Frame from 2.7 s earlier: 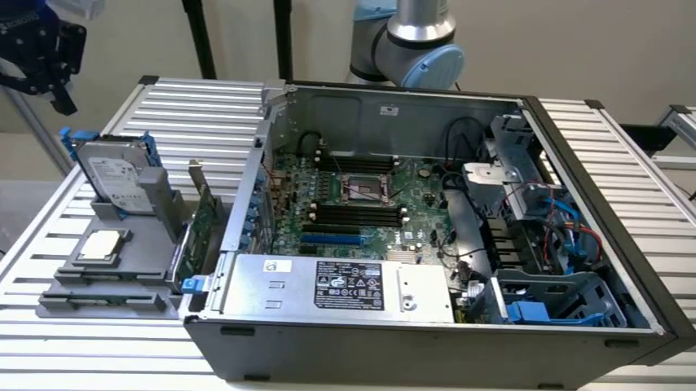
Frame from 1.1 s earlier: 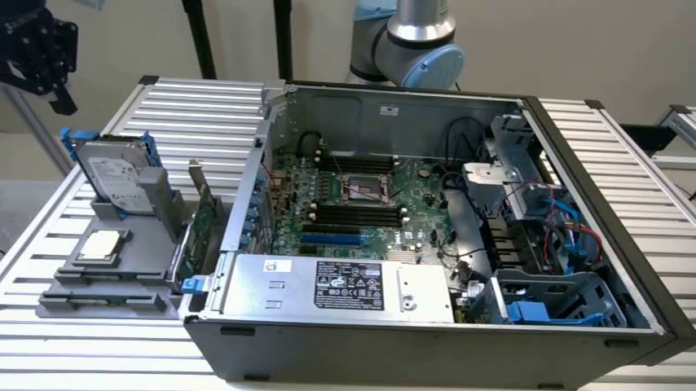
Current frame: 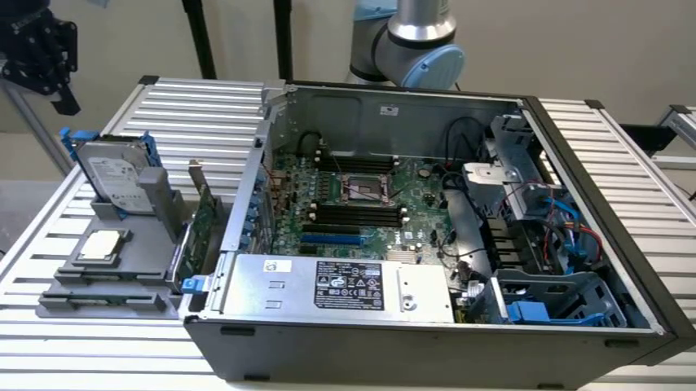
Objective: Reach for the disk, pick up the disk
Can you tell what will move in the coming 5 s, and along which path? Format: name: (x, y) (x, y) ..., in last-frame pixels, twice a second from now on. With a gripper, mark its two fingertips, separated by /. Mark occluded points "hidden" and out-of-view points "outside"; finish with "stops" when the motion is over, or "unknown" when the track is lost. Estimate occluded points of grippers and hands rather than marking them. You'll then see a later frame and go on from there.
black two-finger gripper: (68, 115)/(74, 112) (68, 120)/(81, 108) (69, 125)/(87, 106) (72, 130)/(91, 108) (72, 134)/(91, 112) (72, 137)/(91, 115) (72, 143)/(91, 121) (74, 148)/(94, 126) (78, 153)/(96, 131) (81, 159)/(99, 137) (84, 163)/(101, 142)

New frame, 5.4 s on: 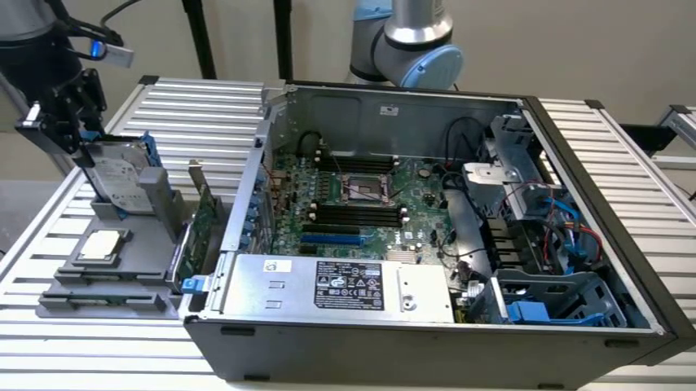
hard disk in blue caddy: (122, 177) (122, 177) (122, 176) (122, 176) (121, 177) (121, 177) (121, 177) (120, 172) (119, 166) (118, 161) (117, 154)
black two-finger gripper: (87, 167)/(103, 147) (88, 166)/(101, 149) (89, 165)/(98, 151) (89, 164)/(96, 152) (88, 165)/(95, 153) (88, 165)/(95, 154) (88, 166)/(95, 154) (85, 160)/(92, 148) (82, 154)/(89, 142) (79, 147)/(86, 135) (75, 139)/(83, 127)

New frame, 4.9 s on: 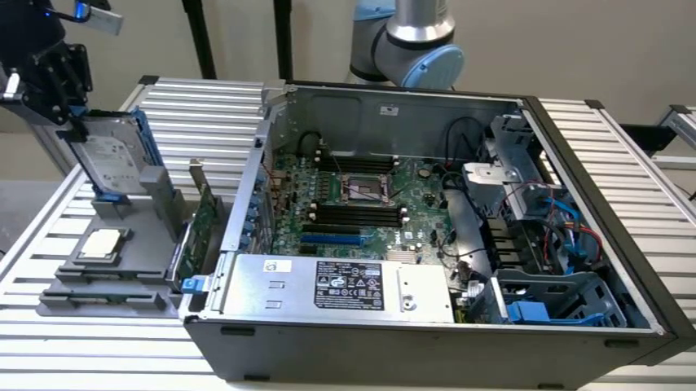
hard disk in blue caddy: (117, 156) (116, 143) (114, 129) (113, 115) (120, 99) (127, 83) (138, 71) (154, 65) (170, 59) (187, 55) (207, 55)
black two-finger gripper: (76, 142)/(84, 130) (72, 128)/(79, 116) (68, 113)/(75, 102) (66, 98)/(73, 87) (73, 80)/(80, 70) (80, 63)/(87, 53) (91, 49)/(98, 39) (108, 39)/(113, 30) (124, 30)/(129, 22) (142, 26)/(146, 17) (164, 27)/(167, 18)

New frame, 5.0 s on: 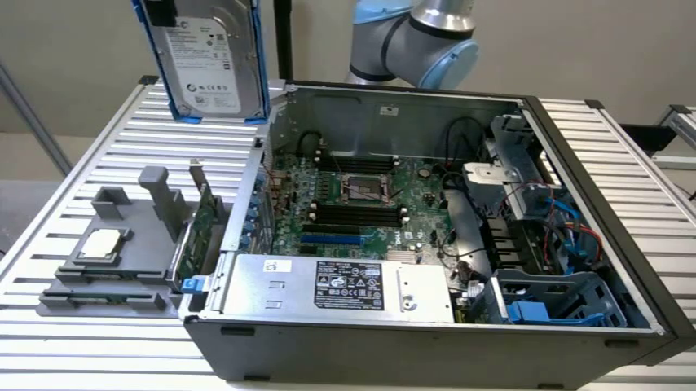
hard disk in blue caddy: (207, 55) (227, 58) (248, 61) (269, 65) (288, 70) (306, 75) (325, 81) (345, 88) (366, 95) (387, 103) (409, 110)
black two-finger gripper: (164, 27)/(167, 18) (187, 29)/(190, 21) (209, 33)/(212, 24) (231, 37)/(233, 27) (250, 41)/(252, 32) (269, 47)/(270, 38) (289, 54)/(290, 44) (310, 62)/(310, 51) (332, 70)/(332, 58) (354, 78)/(353, 66) (378, 86)/(376, 74)

